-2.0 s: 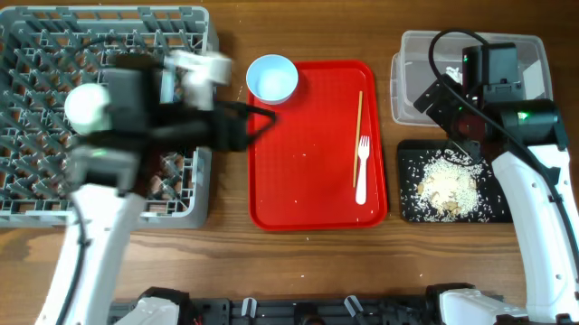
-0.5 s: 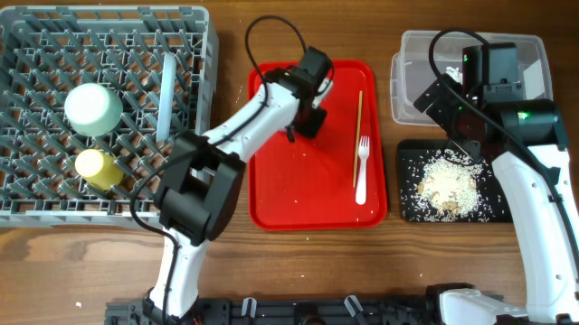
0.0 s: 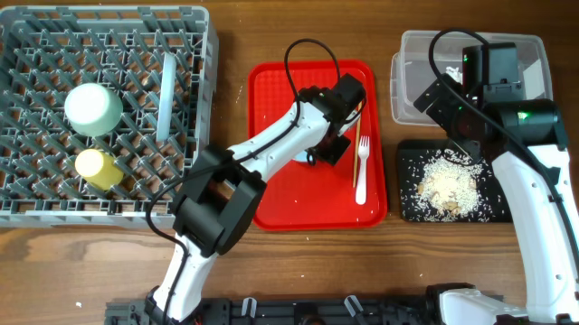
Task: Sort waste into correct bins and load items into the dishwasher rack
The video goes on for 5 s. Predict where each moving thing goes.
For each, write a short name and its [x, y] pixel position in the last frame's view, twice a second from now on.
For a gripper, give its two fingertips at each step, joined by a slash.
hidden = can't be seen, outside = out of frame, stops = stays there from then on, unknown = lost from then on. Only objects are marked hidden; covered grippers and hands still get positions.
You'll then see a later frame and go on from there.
light blue bowl: [312, 139] [309, 142] [200, 111] [91, 81] [41, 88] [34, 114] [31, 122] [28, 130] [27, 139] [33, 146] [39, 153]
robot's left gripper: [325, 153]/[326, 154] [321, 157]/[321, 157] [293, 96]/[293, 96] [91, 44]/[91, 44] [54, 73]/[54, 73] [31, 100]/[31, 100] [30, 97]/[30, 97] [40, 116]/[32, 105] outside [25, 115]/[25, 115] [29, 157]/[29, 157]

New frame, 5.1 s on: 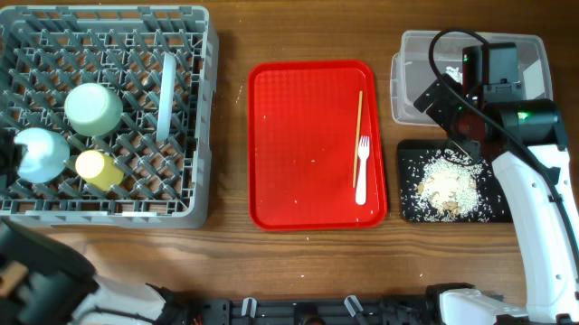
white plastic fork: [363, 170] [363, 170] [363, 170] [364, 170] [365, 170] [365, 170] [365, 175] [303, 135] [192, 152] [188, 163] [184, 174]
robot's left gripper: [25, 147]/[25, 147] [135, 136]/[145, 102] [161, 173]/[200, 144] [88, 224]/[111, 170] stops
robot's right gripper: [428, 99]/[466, 133] [428, 99]/[466, 133] [428, 95]/[466, 130] [373, 115]/[413, 138] [361, 184]/[376, 187] [362, 174]/[375, 175] [365, 174]/[367, 175] [297, 132]/[299, 133] [190, 146]/[192, 147] [169, 157]/[188, 163] [283, 117]/[307, 126]

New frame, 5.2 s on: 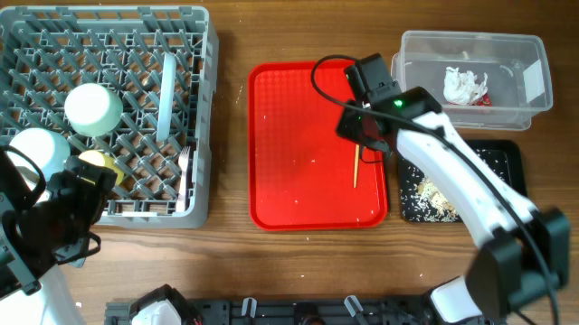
wooden chopstick: [357, 139] [353, 143] [257, 139] [191, 140] [184, 150] stops
robot's right gripper: [346, 128]/[361, 134] [358, 142]/[359, 142] [265, 101]/[266, 101] [177, 163]/[180, 164] [220, 135]/[238, 141] [357, 187]/[410, 195] [356, 183]/[409, 189] [387, 151]/[428, 145] [405, 168]/[451, 156] [413, 167]/[461, 163] [415, 166]/[463, 163]

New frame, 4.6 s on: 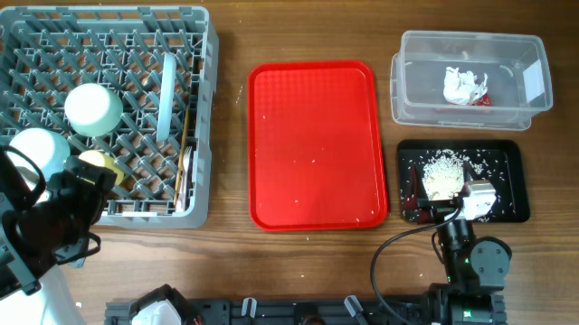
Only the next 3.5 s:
robot's left gripper: [88, 226]/[110, 172] [88, 226]/[110, 172] [101, 196]/[136, 154] [168, 165]/[209, 157] [171, 170]/[213, 172] [168, 171]/[211, 174] stops

